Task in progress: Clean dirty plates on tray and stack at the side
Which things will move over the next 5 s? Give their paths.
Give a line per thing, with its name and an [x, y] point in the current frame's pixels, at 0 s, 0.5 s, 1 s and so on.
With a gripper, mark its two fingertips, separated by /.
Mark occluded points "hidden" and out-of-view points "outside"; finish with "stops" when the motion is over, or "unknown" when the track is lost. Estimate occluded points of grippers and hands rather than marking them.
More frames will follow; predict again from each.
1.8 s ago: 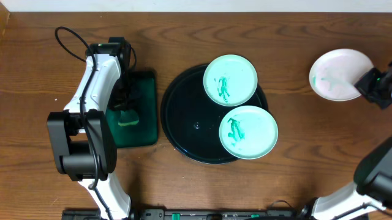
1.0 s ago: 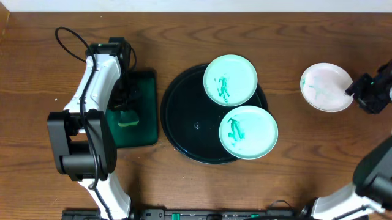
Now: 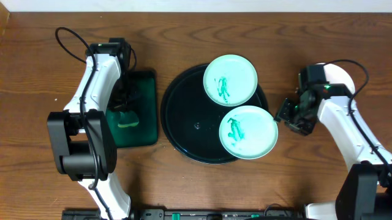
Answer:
mint green plate: [248, 132] [248, 133] [247, 119] [224, 128] [217, 127] [210, 126] stops
mint green plate: [230, 80] [230, 80] [222, 82] [222, 82] [231, 85] [238, 87] [243, 86] stops
green sponge: [129, 118] [129, 118] [129, 118] [129, 118] [130, 117] [131, 116] [133, 118] [136, 115] [155, 109] [192, 119] [195, 128]
robot's left gripper: [126, 111]/[127, 110] [126, 111]/[127, 110] [126, 111]/[127, 110] [126, 111]/[127, 110] [126, 105]/[127, 105] [130, 112]/[131, 112] [131, 112]/[132, 111] [133, 110]/[134, 109] [156, 101]/[157, 101] [193, 113]/[194, 113] [199, 123]/[200, 123]
robot's right gripper: [274, 120]/[290, 128] [269, 132]/[279, 138] [271, 132]/[271, 132] [250, 132]/[250, 132] [238, 128]/[238, 128] [236, 128]/[236, 128] [232, 123]/[232, 123] stops

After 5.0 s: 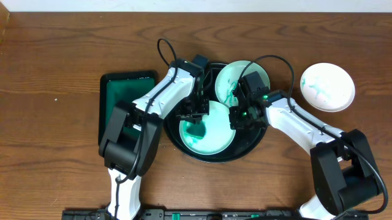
mint green plate: [208, 128] [209, 129] [204, 127] [195, 124] [199, 126] [205, 128] [205, 128] [206, 128] [206, 128] [205, 128] [201, 125]
mint green plate: [243, 86] [241, 84] [241, 85] [243, 90] [244, 91] [244, 90] [244, 90] [244, 90] [244, 90] [244, 90] [247, 94]
green sponge: [195, 128] [215, 135] [197, 131] [178, 126] [186, 128] [193, 131] [194, 131] [195, 131] [195, 131] [202, 129] [184, 119]
robot's left gripper: [199, 123]/[200, 123] [224, 131]/[225, 131] [194, 128]/[195, 128] [174, 118]/[175, 118] [195, 124]/[196, 124] [198, 125]/[200, 125] [199, 125]/[200, 125] [200, 125]/[201, 125] [200, 125]/[201, 125] [205, 122]/[206, 122] [182, 111]/[183, 111]
robot's right gripper: [233, 123]/[233, 123] [235, 123]/[235, 123] [232, 124]/[232, 124] [232, 125]/[232, 125] [233, 126]/[233, 126] [232, 121]/[245, 121] [233, 127]/[244, 127] [230, 122]/[243, 122] [229, 127]/[230, 127] [229, 127]/[229, 127] [226, 128]/[226, 128]

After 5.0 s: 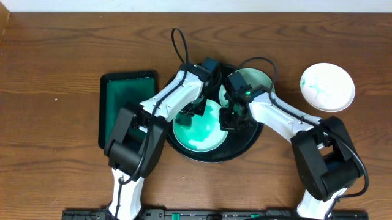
mint green plate: [201, 125] [200, 125] [200, 125] [199, 125] [199, 125] [199, 126] [208, 115] [218, 105] [221, 106] [229, 100] [233, 96]
green sponge: [184, 119] [185, 122] [187, 125] [188, 128] [180, 117] [153, 108] [140, 108] [134, 110] stops
robot's left gripper: [182, 111]/[183, 111] [188, 118]/[188, 118] [206, 130]/[207, 130] [185, 121]/[186, 121] [178, 111]/[179, 111] [154, 98]/[156, 98] [132, 102]/[133, 101] stops
robot's right gripper: [226, 128]/[226, 128] [224, 128]/[224, 128] [225, 128]/[225, 128] [225, 129]/[225, 129] [224, 129]/[224, 129] [225, 127]/[225, 127] [233, 107]/[233, 107] [243, 94]/[243, 94] [237, 93]/[237, 93] [243, 87]/[243, 87] [244, 86]/[244, 86]

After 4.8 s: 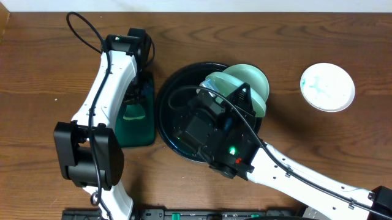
mint green plate: [236, 95] [230, 97] [224, 99] [266, 80] [324, 80] [326, 86] stops
mint green plate: [241, 90] [241, 90] [241, 90] [241, 90] [241, 90] [241, 90] [241, 90] [241, 90] [241, 90] [239, 88] [226, 97]
robot's right gripper: [246, 86]/[246, 86] [239, 90]/[239, 90] [242, 99]/[242, 99] [293, 88]/[293, 88] [349, 101]/[349, 101] [343, 107]/[343, 107] [344, 86]/[353, 98] [289, 71]/[305, 75] [258, 78]/[273, 80] [260, 88]/[263, 88] [258, 93]/[258, 93]

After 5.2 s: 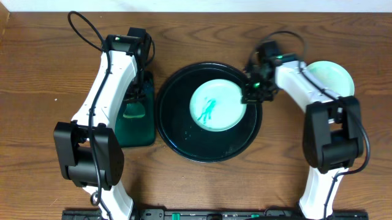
mint green plate: [218, 105] [209, 110] [207, 111] stops
green sponge: [134, 109] [136, 119] [137, 119] [145, 116] [176, 115] [196, 119] [212, 122] [199, 118] [189, 117] [204, 125] [210, 113]
robot's left gripper: [132, 102]/[133, 101] [137, 110]/[138, 109] [136, 117]/[137, 117] [138, 104]/[139, 104] [177, 107]/[178, 107] [198, 118]/[199, 118] [224, 118]/[225, 117] [192, 114]/[193, 114] [180, 114]/[181, 113] [207, 122]/[208, 121] [213, 108]/[214, 108]
robot's right gripper: [244, 101]/[244, 101] [230, 106]/[230, 106] stops

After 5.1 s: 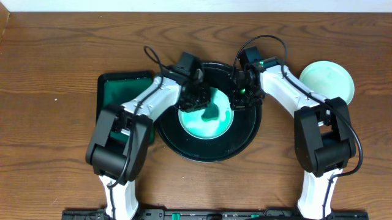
mint green plate: [206, 113] [205, 113] [205, 112] [205, 112] [205, 112] [204, 113] [203, 113] [202, 111] [208, 96] [225, 86] [236, 80]
green sponge: [210, 109] [196, 111] [192, 113] [188, 112] [164, 116] [147, 118] [138, 120] stops
robot's left gripper: [209, 105]/[210, 105] [181, 108]/[182, 108] [190, 111]/[191, 110] [185, 108]/[187, 108] [158, 111]/[159, 111] [140, 110]/[141, 110] [135, 112]/[137, 112] stops
robot's right gripper: [232, 108]/[232, 108] [232, 109]/[232, 109] [232, 110]/[232, 110] [231, 108]/[231, 108] [225, 95]/[245, 92] [219, 103]/[233, 101] [218, 106]/[226, 105] [223, 105]/[223, 105] [231, 82]/[231, 82] [242, 67]/[242, 67] [240, 64]/[240, 64]

